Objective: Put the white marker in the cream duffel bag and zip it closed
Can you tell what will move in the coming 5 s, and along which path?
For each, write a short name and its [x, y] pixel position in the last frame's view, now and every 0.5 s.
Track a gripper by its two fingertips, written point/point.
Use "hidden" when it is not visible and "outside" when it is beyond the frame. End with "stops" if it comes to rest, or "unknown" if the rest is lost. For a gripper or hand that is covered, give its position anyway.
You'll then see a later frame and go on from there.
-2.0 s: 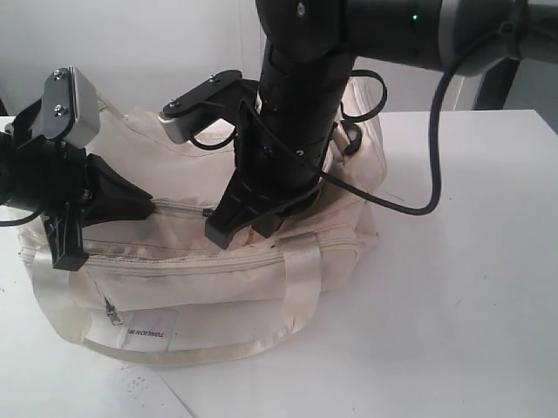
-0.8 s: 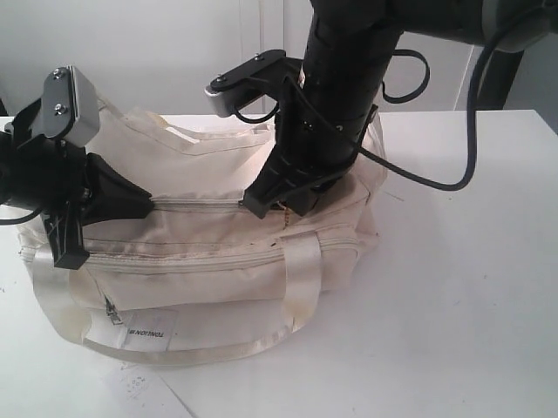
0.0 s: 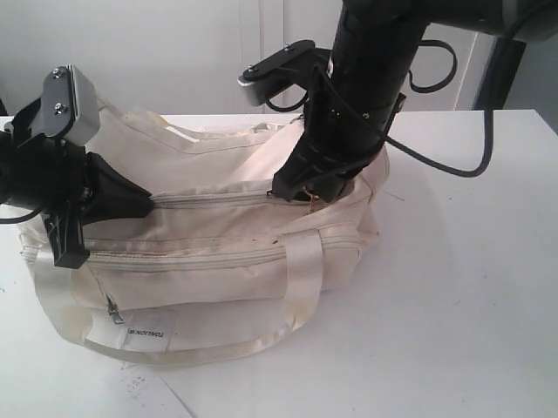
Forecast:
left gripper: [153, 206]/[151, 195] [153, 205]/[150, 195] [153, 205]/[150, 194] [155, 205]/[152, 195] [156, 205]/[154, 194] [176, 175]/[160, 136] [257, 183]/[232, 134] [305, 180]/[279, 137] [309, 181]/[289, 150] [305, 184]/[291, 166] [303, 182]/[291, 169]
right gripper: [288, 194]/[303, 194] [304, 187]/[319, 187] [321, 180]/[334, 181] [335, 173]/[348, 174] [344, 157]/[355, 157] [338, 177]/[352, 180] [346, 172]/[357, 175] [347, 163]/[357, 167] [348, 156]/[358, 160] [349, 148]/[359, 153] [333, 131]/[343, 137]

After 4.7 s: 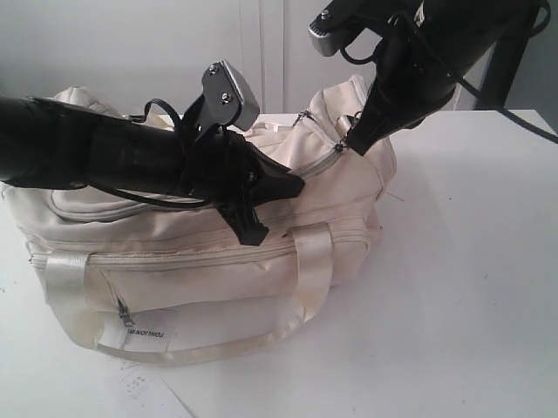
cream duffel bag: [201, 207] [201, 207] [201, 207] [201, 207] [201, 207] [201, 207] [201, 207] [201, 207] [201, 208] [201, 209] [214, 209]
left gripper: [303, 185]/[292, 172] [302, 180]/[291, 167] [302, 180]/[291, 167] [304, 183]/[292, 168] [307, 191]/[294, 169] [310, 199]/[296, 171] [214, 142]/[210, 111] [117, 85]/[124, 51] [66, 95]/[75, 70] [46, 135]/[51, 120] [41, 143]/[46, 131]
right gripper: [350, 145]/[359, 151] [323, 122]/[332, 128] [305, 112]/[313, 118] [297, 106]/[305, 112] [299, 100]/[308, 108] [302, 94]/[311, 104] [339, 97]/[359, 117] [376, 99]/[406, 131] [370, 103]/[398, 143] [343, 110]/[366, 154] [351, 106]/[375, 154]

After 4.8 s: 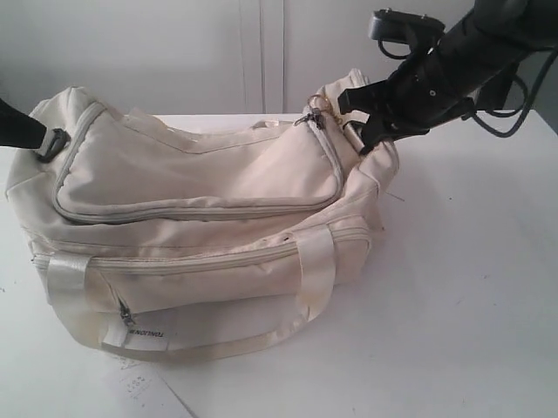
cream duffel bag: [202, 208] [231, 210] stops
right gripper: [342, 104]/[363, 152] [364, 108]/[393, 157] [412, 82]/[454, 111] [472, 87]/[516, 109] [525, 125]/[551, 147] outside outside outside outside outside outside

